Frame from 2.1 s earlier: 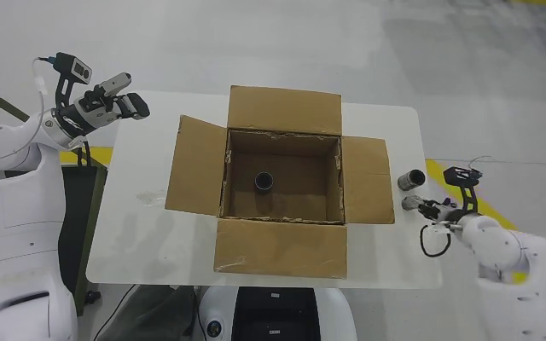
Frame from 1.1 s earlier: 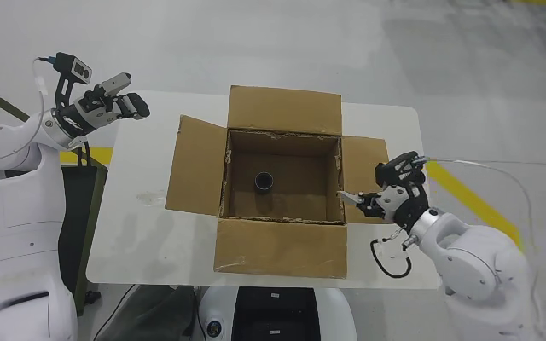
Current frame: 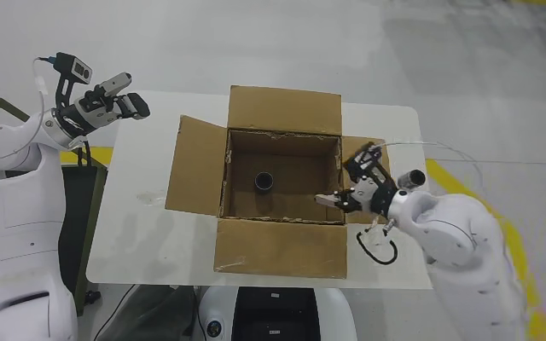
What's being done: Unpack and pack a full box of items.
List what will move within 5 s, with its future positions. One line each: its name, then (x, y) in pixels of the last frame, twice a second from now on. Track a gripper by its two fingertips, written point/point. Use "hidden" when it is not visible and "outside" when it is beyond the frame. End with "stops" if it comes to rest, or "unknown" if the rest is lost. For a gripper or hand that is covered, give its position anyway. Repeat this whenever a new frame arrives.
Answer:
dark hollow metal tube: (264, 182) (264, 182) (264, 182) (264, 182) (265, 180) (266, 178) (271, 176) (302, 173) (347, 175) (364, 181) (381, 186)
robot's right gripper: (314, 200)/(350, 166) (268, 195)/(297, 152) (257, 198)/(284, 160) (252, 198)/(279, 161) (252, 198)/(276, 164) (254, 190)/(265, 174) (259, 190)/(272, 173) (289, 183)/(305, 167) (338, 182)/(356, 170) (369, 191)/(388, 182) (369, 191)/(388, 182)

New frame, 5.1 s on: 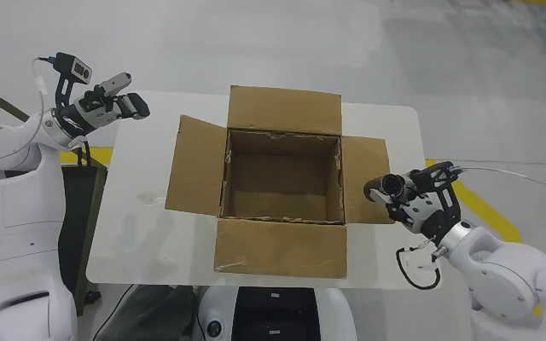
dark hollow metal tube: (384, 188) (416, 201) (420, 217) (411, 219) (413, 221) (411, 222) (410, 223) (410, 223) (411, 222) (412, 222) (422, 221)
robot's right gripper: (369, 191)/(389, 181) (407, 198)/(427, 193) (406, 216)/(427, 213) (398, 217)/(417, 215) (401, 218)/(419, 219) (398, 221)/(419, 221) (408, 224)/(455, 226) (397, 224)/(441, 224) (392, 222)/(433, 222) (402, 218)/(418, 217) (414, 222)/(432, 221)

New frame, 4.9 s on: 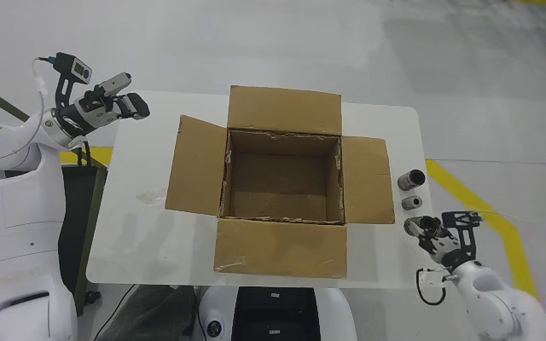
dark hollow metal tube: (419, 225) (436, 205) (387, 187) (357, 186) (332, 183) (310, 179) (280, 170) (266, 169) (264, 173) stops
robot's right gripper: (410, 223)/(427, 222) (426, 202)/(445, 201) (376, 188)/(394, 180) (334, 189)/(350, 178) (334, 189)/(351, 178) (295, 186)/(309, 171) (259, 173)/(272, 159) (255, 177)/(267, 165) (253, 178)/(265, 165) (242, 190)/(268, 159) (249, 193)/(285, 152)

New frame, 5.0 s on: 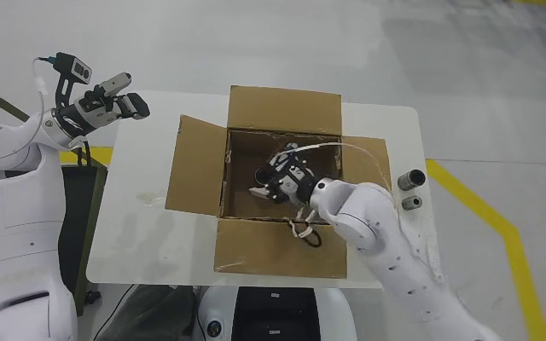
small silver metal bushing: (411, 203) (411, 203) (411, 203) (411, 203) (411, 203) (411, 203) (411, 203) (411, 203) (411, 203) (415, 204) (428, 192)
robot's right gripper: (249, 193)/(285, 152) (302, 181)/(349, 146) (372, 182)/(423, 167) (398, 191)/(444, 190) (398, 194)/(442, 200) (396, 196)/(437, 203) (392, 196)/(431, 203) (396, 196)/(422, 201) (401, 196)/(415, 199) (406, 199)/(417, 201) (425, 185)/(438, 188)

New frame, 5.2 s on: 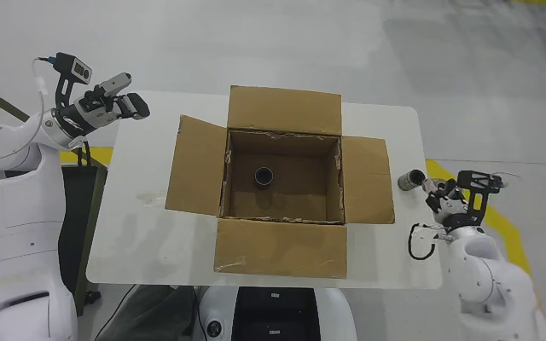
small silver metal bushing: (434, 186) (389, 175) (320, 178) (280, 176) (281, 168) (285, 169) (287, 171) (286, 175) stops
robot's right gripper: (427, 179)/(441, 181) (391, 165)/(406, 163) (308, 175)/(321, 167) (266, 176)/(277, 166) (271, 166)/(282, 159) (275, 168)/(286, 162) (277, 172)/(287, 166) (277, 175)/(290, 168) (272, 179)/(296, 165) (272, 174)/(301, 157) (284, 173)/(316, 153)

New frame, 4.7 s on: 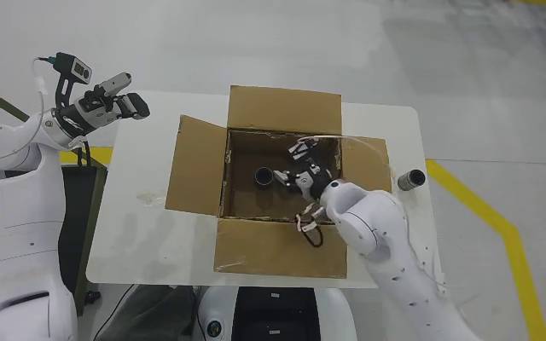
robot's right gripper: (271, 176)/(301, 156) (301, 165)/(335, 148) (346, 159)/(382, 150) (385, 164)/(421, 164) (405, 170)/(440, 175) (408, 172)/(425, 176) (397, 175)/(443, 184) (398, 173)/(444, 184) (394, 172)/(439, 183) (393, 171)/(434, 181) (401, 172)/(420, 176)

